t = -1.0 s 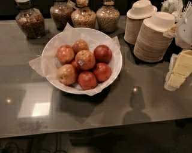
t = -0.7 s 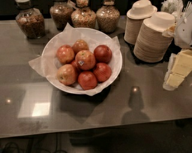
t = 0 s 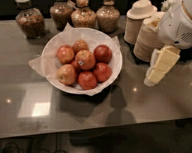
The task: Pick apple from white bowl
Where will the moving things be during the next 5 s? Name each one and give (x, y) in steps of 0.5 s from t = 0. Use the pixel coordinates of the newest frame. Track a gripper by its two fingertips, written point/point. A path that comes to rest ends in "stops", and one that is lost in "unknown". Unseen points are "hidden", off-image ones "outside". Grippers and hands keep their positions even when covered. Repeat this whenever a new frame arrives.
robot gripper: (148, 83)/(144, 28) (140, 84)/(136, 29) (132, 84)/(128, 30) (121, 84)/(117, 33) (108, 82)/(103, 38) (94, 80)/(88, 44) (87, 77)/(82, 44) (85, 75)/(81, 42) (84, 73)/(80, 41) (85, 74)/(82, 46) (85, 75)/(83, 50)

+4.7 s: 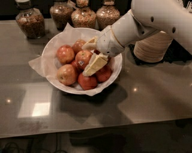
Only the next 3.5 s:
red apple with sticker: (85, 60) (85, 61) (84, 61) (82, 60) (81, 57) (84, 59) (87, 61) (89, 62)
robot gripper: (85, 74)/(83, 48) (85, 76)/(83, 51) (84, 75)/(83, 52) (83, 72)/(82, 51) (81, 70)/(81, 47) (85, 73)/(82, 47) (88, 77)/(84, 48) (91, 79)/(85, 48)

